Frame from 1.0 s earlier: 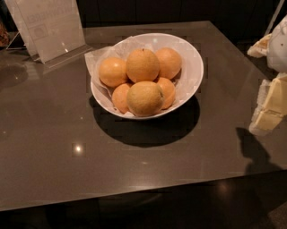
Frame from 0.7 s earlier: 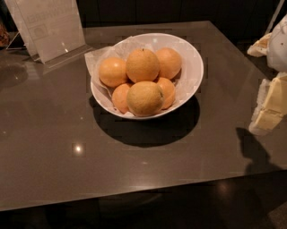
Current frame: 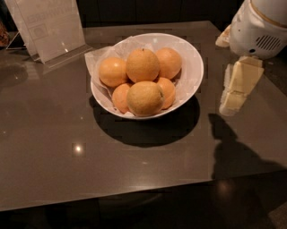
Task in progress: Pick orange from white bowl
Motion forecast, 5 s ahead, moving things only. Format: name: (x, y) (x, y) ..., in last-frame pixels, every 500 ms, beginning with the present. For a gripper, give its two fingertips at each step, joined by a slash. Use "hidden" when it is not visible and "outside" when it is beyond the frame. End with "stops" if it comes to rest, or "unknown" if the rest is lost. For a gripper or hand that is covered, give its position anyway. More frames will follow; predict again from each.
robot gripper: (226, 112)/(217, 44) (219, 110)/(212, 42) (201, 101)/(191, 36) (176, 91)/(163, 31) (165, 84)/(151, 29) (161, 79)/(149, 29) (158, 77)/(148, 34) (154, 74)/(147, 41) (150, 77)/(141, 36) (148, 78)/(140, 41) (144, 77)/(139, 47)

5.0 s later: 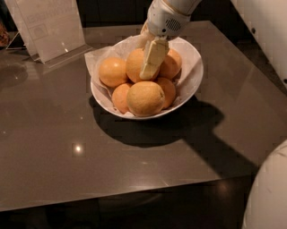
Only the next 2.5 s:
orange: (143, 66) (143, 66) (142, 66) (142, 66) (144, 63) (147, 60)
robot gripper: (144, 77)/(139, 47) (145, 81)/(141, 50) (146, 83)/(142, 52) (147, 83)/(143, 55) (149, 82)/(145, 52) (151, 80)/(147, 48)

